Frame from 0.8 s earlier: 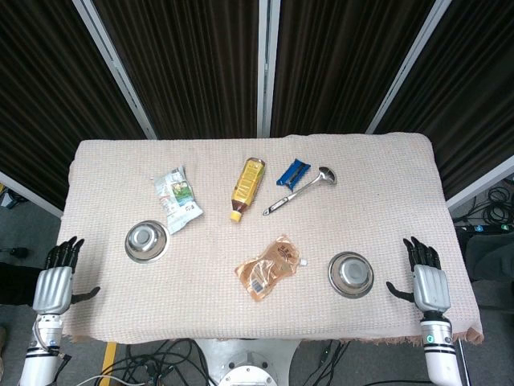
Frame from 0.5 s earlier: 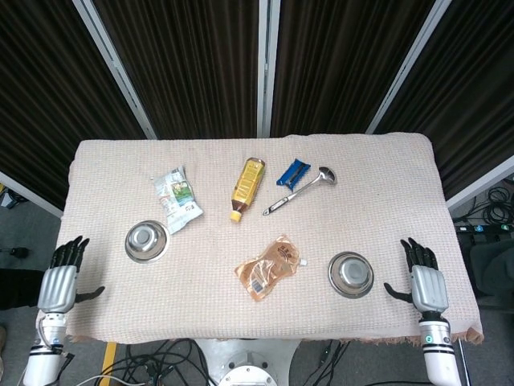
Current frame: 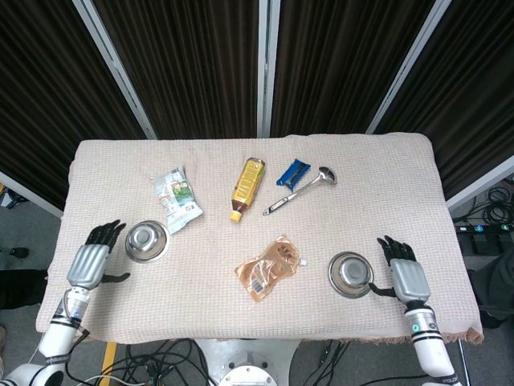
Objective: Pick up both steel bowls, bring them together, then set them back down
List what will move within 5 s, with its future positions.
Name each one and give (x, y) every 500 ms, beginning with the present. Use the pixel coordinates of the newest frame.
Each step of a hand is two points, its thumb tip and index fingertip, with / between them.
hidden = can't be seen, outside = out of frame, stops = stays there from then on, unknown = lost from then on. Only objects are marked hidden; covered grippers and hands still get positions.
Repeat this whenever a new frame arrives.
steel bowl: (147, 241) (147, 241) (147, 241) (147, 241) (147, 240) (146, 228) (157, 206) (191, 207) (209, 209) (213, 206) (191, 203)
steel bowl: (351, 274) (343, 268) (343, 268) (343, 268) (343, 266) (341, 256) (333, 227) (284, 208) (242, 206) (234, 204) (253, 205)
left hand: (129, 274)/(125, 224) (146, 263)/(153, 215) (149, 261)/(160, 214) (151, 259)/(165, 215) (149, 259)/(160, 220) (150, 249)/(155, 210) (163, 231)/(160, 185) (197, 232)/(192, 182) (216, 234)/(212, 183) (219, 230)/(215, 180) (198, 226)/(192, 179)
right hand: (369, 284)/(377, 239) (348, 286)/(347, 241) (346, 288)/(343, 244) (343, 289)/(340, 246) (340, 286)/(338, 245) (338, 274)/(340, 236) (330, 246)/(339, 207) (284, 228)/(287, 188) (242, 227)/(240, 185) (233, 226)/(231, 183) (253, 226)/(251, 184)

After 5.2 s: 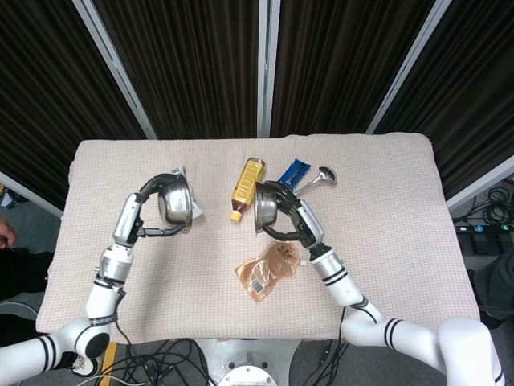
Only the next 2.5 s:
steel bowl: (176, 203) (133, 231) (127, 247) (131, 246) stops
steel bowl: (266, 207) (337, 239) (361, 254) (358, 258) (353, 264) (353, 264)
left hand: (184, 225)/(177, 179) (139, 253)/(141, 211) (127, 265)/(135, 230) (130, 265)/(140, 221) (121, 266)/(127, 216) (103, 272)/(94, 220)
right hand: (265, 227)/(264, 186) (334, 258)/(341, 220) (359, 272)/(362, 234) (359, 274)/(362, 233) (365, 274)/(375, 224) (381, 273)/(399, 224)

